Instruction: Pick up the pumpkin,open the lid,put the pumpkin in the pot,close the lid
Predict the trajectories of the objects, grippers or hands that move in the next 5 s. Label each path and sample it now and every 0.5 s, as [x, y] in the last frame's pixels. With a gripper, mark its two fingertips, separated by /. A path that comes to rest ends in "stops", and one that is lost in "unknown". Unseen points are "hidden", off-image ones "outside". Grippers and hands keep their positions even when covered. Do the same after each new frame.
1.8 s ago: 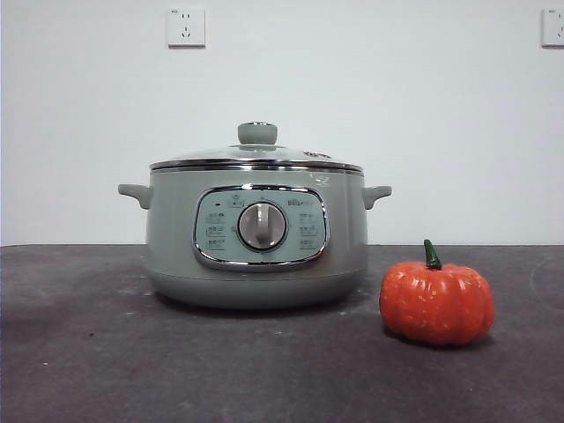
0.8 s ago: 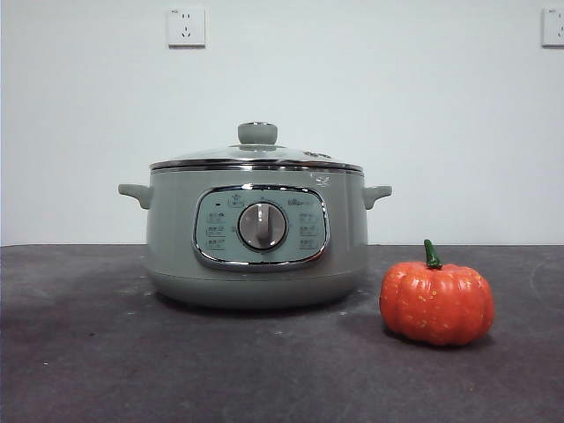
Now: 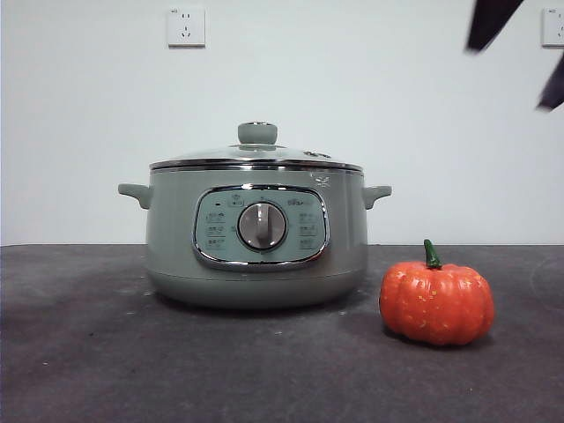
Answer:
orange pumpkin: [436, 300] [436, 300] [442, 301] [460, 207] [491, 33] [512, 4] [511, 4] [509, 4] [504, 3] [400, 40] [285, 84]
left gripper: outside outside outside outside [156, 36]/[198, 0] [206, 90]/[253, 64] [239, 133]/[286, 120] [239, 141]/[281, 137] [237, 137]/[275, 133] outside outside
right gripper: [473, 49]/[544, 108] [399, 224]/[475, 233] [397, 299]/[477, 287] [418, 208]/[499, 194] outside outside outside outside outside outside [251, 91]/[312, 107]

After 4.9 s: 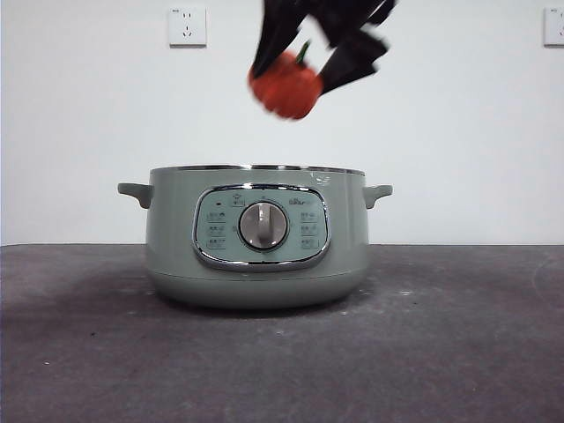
glass pot lid with green knob: hidden hidden hidden [141, 1] [194, 55] [246, 117] [255, 147] [260, 152] [260, 152] [258, 152] [256, 152]
left gripper: outside outside outside outside outside [228, 97]/[267, 91] [239, 132]/[276, 128] [244, 138]/[281, 135] [245, 138]/[282, 136] [242, 139]/[280, 136] [239, 140]/[277, 137]
right gripper: [256, 75]/[317, 92] [221, 205]/[273, 214] [224, 202]/[287, 211] outside outside outside outside outside outside outside outside

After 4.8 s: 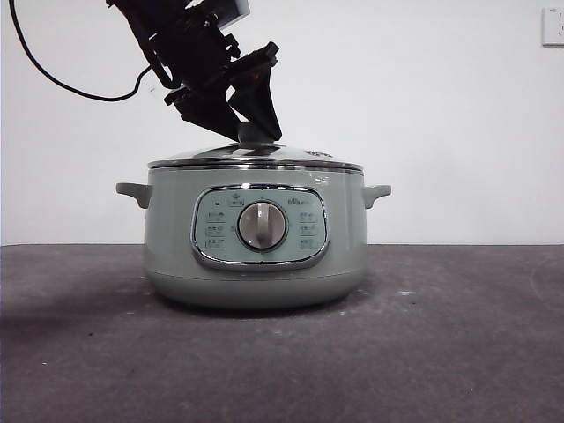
left gripper: [240, 140]/[278, 137] [238, 139]/[277, 137] [223, 109]/[271, 95] [213, 90]/[268, 69] outside outside outside outside outside outside outside

